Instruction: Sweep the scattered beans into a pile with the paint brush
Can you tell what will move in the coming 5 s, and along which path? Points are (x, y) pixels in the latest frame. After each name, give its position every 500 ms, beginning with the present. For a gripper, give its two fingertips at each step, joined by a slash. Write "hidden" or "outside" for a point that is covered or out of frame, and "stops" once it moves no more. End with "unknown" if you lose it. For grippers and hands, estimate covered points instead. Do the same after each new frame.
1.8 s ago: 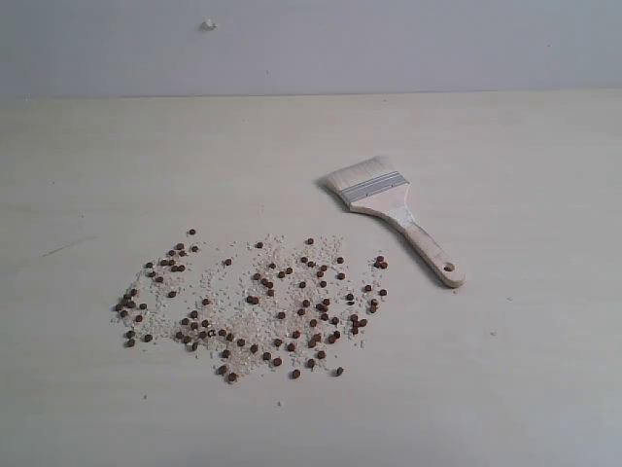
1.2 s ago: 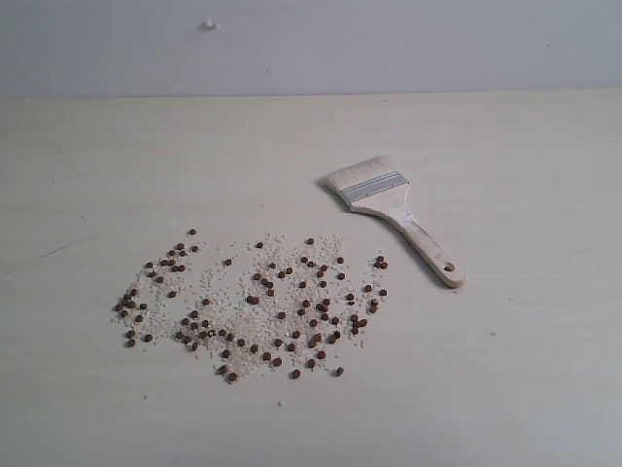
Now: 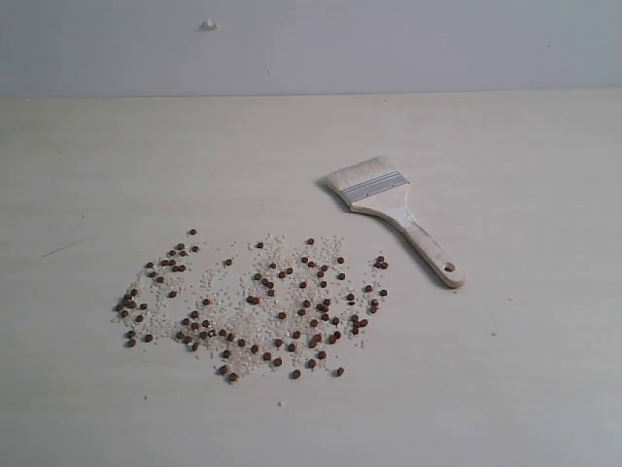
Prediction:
robot's right gripper: outside outside (439, 64)/(439, 64) (443, 57)/(443, 57) (506, 99)/(507, 99) (430, 208)/(437, 207) (400, 204)/(441, 193) (392, 219)/(430, 208) (390, 228)/(427, 216) (392, 234)/(428, 222) (396, 232)/(424, 223)

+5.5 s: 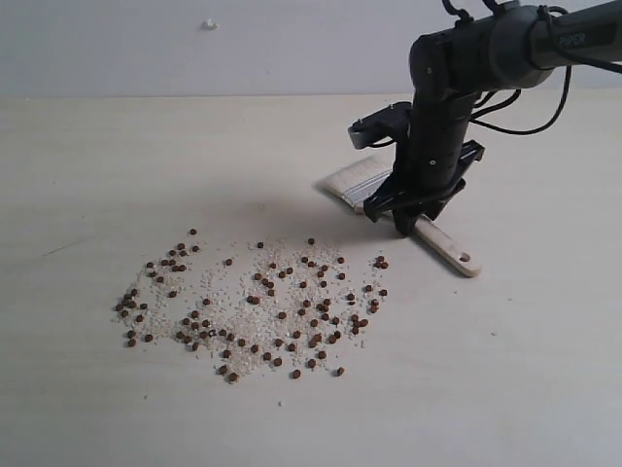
wooden paint brush: (396, 208) (390, 210) (385, 212) (380, 210) (377, 196) (377, 182) (380, 181) (377, 167) (377, 161) (376, 158) (373, 155)
robot's left gripper: outside outside outside outside outside outside outside outside outside (213, 79)/(213, 79) (339, 140)/(355, 175)
robot's right gripper: (401, 233)/(428, 217) (394, 241)/(421, 224) (394, 251)/(423, 236) (393, 240)/(415, 231) (388, 212)/(411, 202) (392, 189)/(415, 179) (395, 187)/(417, 176) (390, 163)/(412, 152) (387, 148)/(409, 137) (385, 145)/(407, 134) (382, 141)/(404, 129)

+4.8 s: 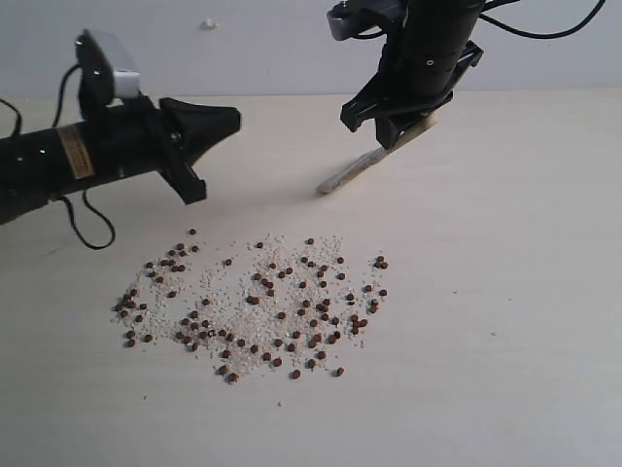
wooden paint brush: (375, 157) (371, 154) (367, 154) (367, 153) (370, 151) (362, 134) (345, 107) (314, 108) (301, 117) (324, 130) (342, 140)
robot's left gripper: (304, 138)/(304, 138) (378, 141)/(409, 203) (400, 172)/(430, 227) (403, 184)/(431, 230) (424, 192)/(432, 206) (427, 192)/(433, 202) (422, 151)/(428, 161) (342, 136)/(344, 142) (376, 167)/(377, 174) (399, 192)/(400, 200) (410, 201)/(410, 211)
robot's right gripper: (383, 142)/(405, 130) (375, 136)/(397, 124) (375, 135)/(397, 124) (375, 135)/(397, 124) (364, 127)/(384, 119) (345, 67)/(403, 43) outside (302, 37)/outside (296, 44)/(336, 8) (287, 53)/(310, 31) (287, 59)/(306, 43)

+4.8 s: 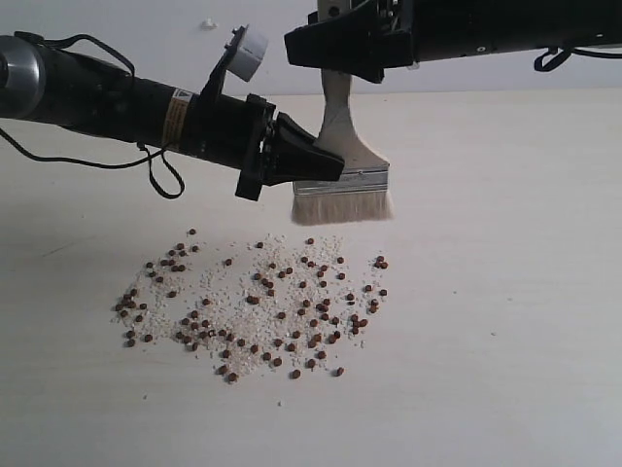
wooden paint brush: (340, 139) (344, 141) (346, 143) (415, 86) (448, 53) (421, 73) (394, 94) (424, 68) (452, 78) (465, 71) (466, 88)
robot's left gripper: (409, 200)/(408, 209) (413, 203)/(413, 212) (414, 209)/(413, 219) (411, 132)/(421, 172) (286, 56)/(286, 56) (102, 22)/(102, 22) outside outside outside outside outside
robot's right gripper: (286, 50)/(307, 31) (287, 71)/(301, 60) (296, 66)/(299, 63) (370, 3)/outside outside outside outside outside outside outside outside

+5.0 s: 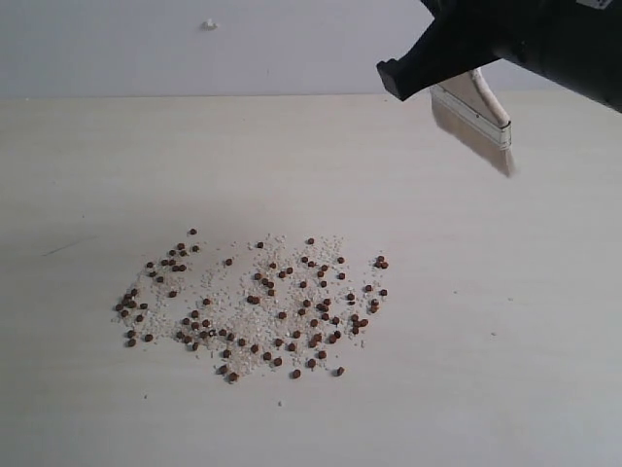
wooden paint brush: (466, 88) (463, 103) (460, 118) (470, 131) (534, 133) (537, 178) (431, 241) (368, 239) (340, 220) (394, 222) (349, 257)
brown beans and white grains: (255, 308) (255, 308) (255, 308) (255, 308) (255, 308) (255, 308) (255, 308) (252, 308) (247, 308) (246, 308) (242, 309)
robot's right gripper: outside outside (393, 30)/(404, 21) (393, 31)/(404, 22) (439, 8)/outside (502, 58)/(516, 52) (385, 142)/(396, 137) (323, 146)/(334, 143) (290, 118)/(301, 116) (368, 90)/(379, 86) (302, 177)/(312, 174)

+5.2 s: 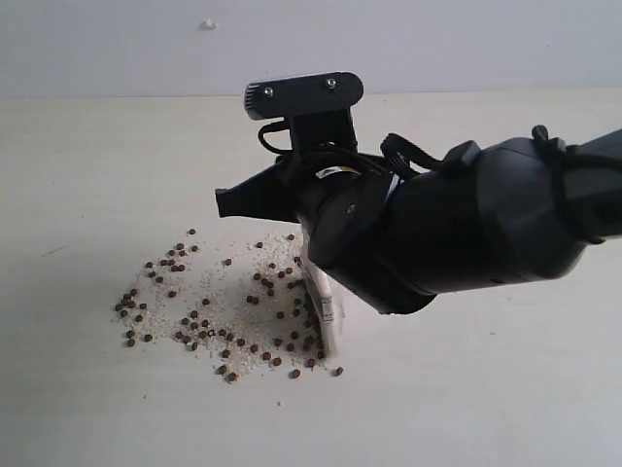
wooden paint brush: (324, 270) (327, 198) (342, 171) (304, 221) (293, 233) (295, 192) (311, 190) (300, 226) (278, 237) (276, 233) (275, 230)
robot's right gripper: (288, 168)/(299, 166) (287, 113)/(298, 112) (237, 83)/(244, 73) (215, 171)/(220, 162) (202, 190)/(208, 181) (191, 116)/(200, 107) (225, 132)/(232, 124) (240, 158)/(249, 153) (228, 142)/(238, 138) (226, 76)/(235, 69) (185, 167)/(192, 159)

